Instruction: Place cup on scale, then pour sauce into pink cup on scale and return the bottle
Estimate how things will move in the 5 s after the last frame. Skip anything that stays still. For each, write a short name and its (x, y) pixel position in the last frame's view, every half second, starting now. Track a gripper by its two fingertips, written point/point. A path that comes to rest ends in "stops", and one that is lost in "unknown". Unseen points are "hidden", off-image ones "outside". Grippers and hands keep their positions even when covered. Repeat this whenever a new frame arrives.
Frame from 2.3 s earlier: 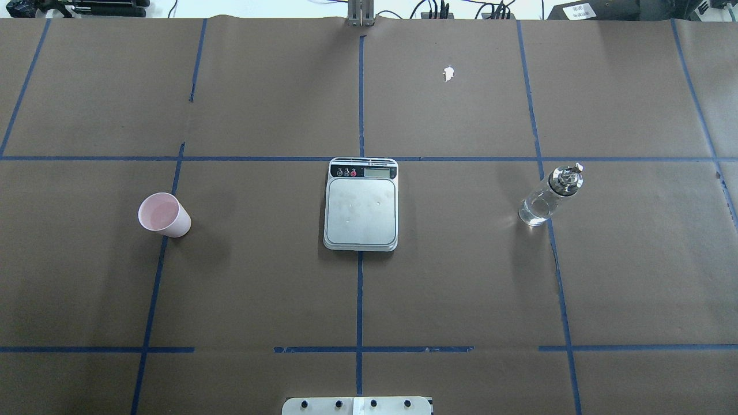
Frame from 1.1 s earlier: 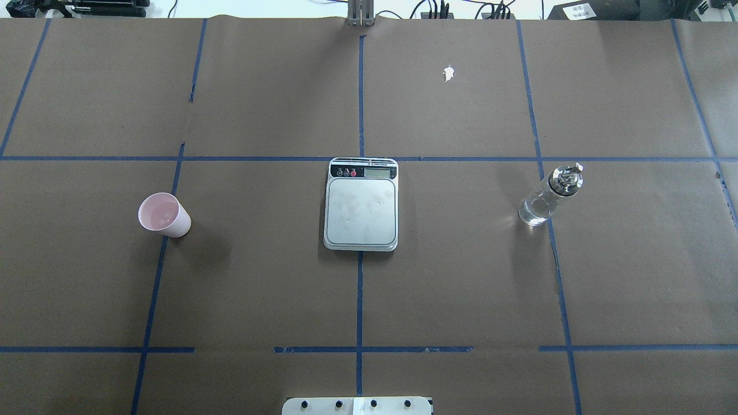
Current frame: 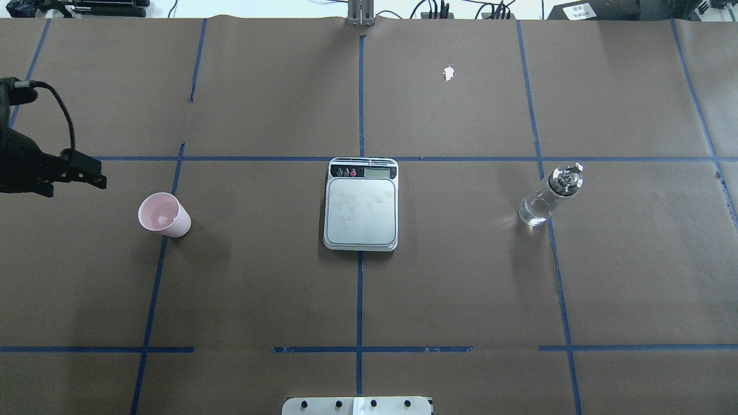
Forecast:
pink cup: (165, 216) (165, 216) (165, 216) (165, 216) (167, 213) (191, 199) (267, 164) (326, 183) (355, 193) stops
robot's left gripper: (55, 190)/(104, 183) (109, 212)/(154, 201) (123, 219)/(167, 209) (130, 219)/(165, 211) (151, 217)/(153, 216) (171, 204)/(173, 204) (249, 170)/(251, 170) (320, 184)/(322, 183) (339, 198)/(340, 197) (342, 197)/(343, 197) (332, 201)/(352, 192)

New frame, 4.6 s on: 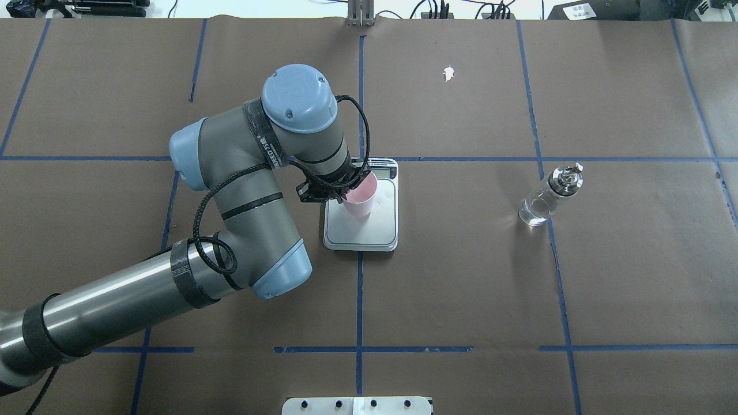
robot's left gripper: (342, 197)/(343, 197) (328, 199)/(354, 188) (293, 170)/(340, 155) (220, 143)/(272, 134) (171, 116)/(226, 112) (118, 110)/(172, 117) (79, 109)/(132, 125) (60, 106)/(111, 126) (51, 102)/(102, 123) stops
robot's right gripper: outside outside outside (720, 153)/outside (619, 200)/(668, 209) (555, 242)/(604, 247) (545, 238)/(595, 239) (544, 230)/(590, 229) (551, 222)/(597, 220) (540, 218)/(585, 216) (535, 217)/(580, 215)

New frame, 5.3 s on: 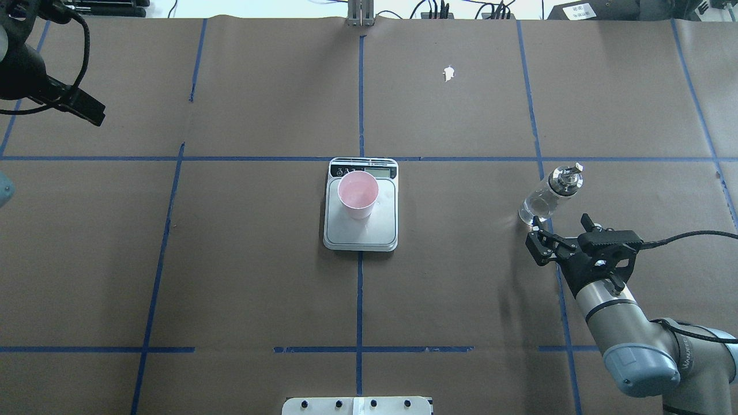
clear glass bottle with metal spout: (550, 196) (550, 196) (550, 196) (550, 196) (550, 196) (546, 192) (538, 174) (531, 159) (524, 144) (514, 135) (503, 126)
robot's left gripper: (47, 99)/(100, 120) (49, 98)/(101, 118) (49, 98)/(102, 118) (51, 98)/(103, 118) (51, 98)/(103, 118) (51, 97)/(103, 117) (49, 96)/(102, 116) (43, 95)/(96, 116) (15, 82)/(68, 106) outside/(17, 103) outside
robot's right gripper: (535, 218)/(580, 216) (533, 210)/(578, 208) (530, 204)/(575, 202) (529, 197)/(573, 195) (529, 194)/(573, 192) (524, 186)/(556, 185) (516, 172)/(548, 167) (509, 157)/(543, 148) (506, 146)/(542, 132) (496, 137)/(530, 119) (489, 127)/(521, 107)

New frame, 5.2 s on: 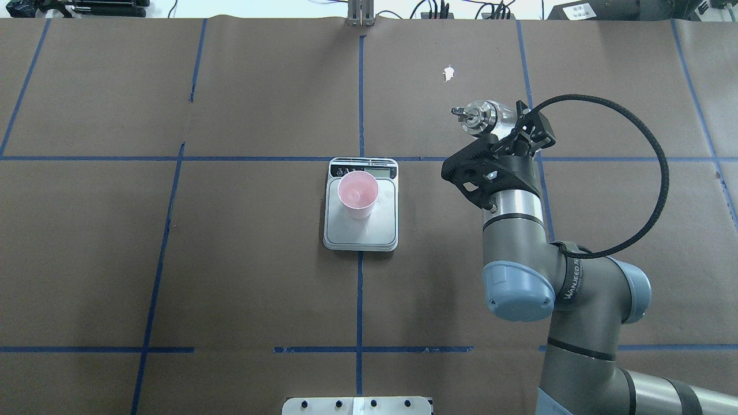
clear glass bottle with metal spout: (499, 123) (487, 129) (470, 137) (459, 141) (456, 141) (453, 140) stops
robot's right gripper: (488, 126)/(519, 106) (479, 128)/(504, 106) (460, 136)/(479, 117) (451, 139)/(465, 121) (451, 138)/(459, 121) (450, 136)/(454, 119) stops

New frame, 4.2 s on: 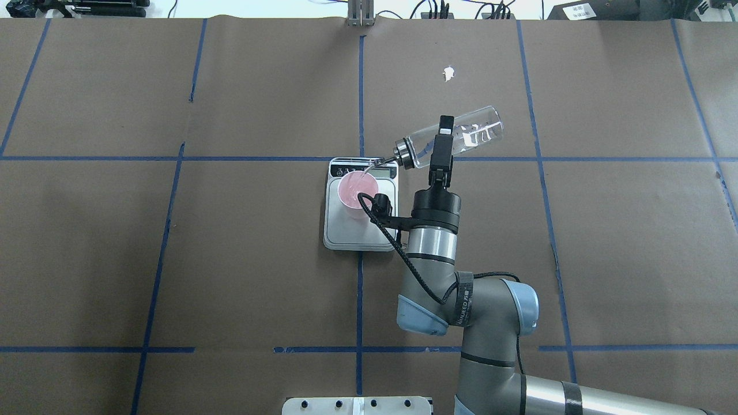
clear glass bottle with metal spout: (447, 138) (448, 138) (448, 138) (447, 138) (443, 138) (439, 136) (436, 131) (442, 138) (484, 150) (526, 162) (556, 164)
robot's right gripper: (446, 133)/(447, 117) (448, 134)/(448, 119) (448, 134)/(448, 119) (445, 133)/(447, 117) (440, 133)/(446, 116) (434, 132)/(443, 115) (429, 128)/(445, 108) (428, 136)/(456, 118) (469, 148)/(502, 136) (509, 159)/(543, 155) (536, 156)/(569, 160)

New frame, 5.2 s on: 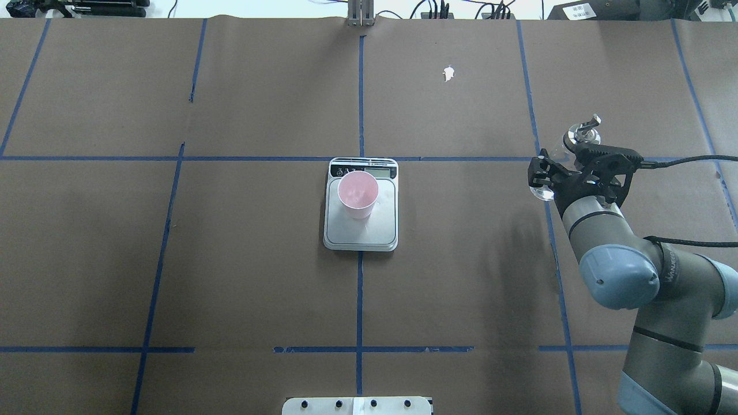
clear glass bottle with metal spout: (564, 161) (566, 166) (567, 171) (562, 175) (558, 179) (556, 182) (556, 182) (556, 182) (556, 184) stops
robot's right gripper: (543, 154)/(576, 158) (550, 160)/(582, 164) (550, 163)/(581, 167) (546, 166)/(577, 170) (541, 171)/(572, 174) (539, 173)/(571, 176) stops

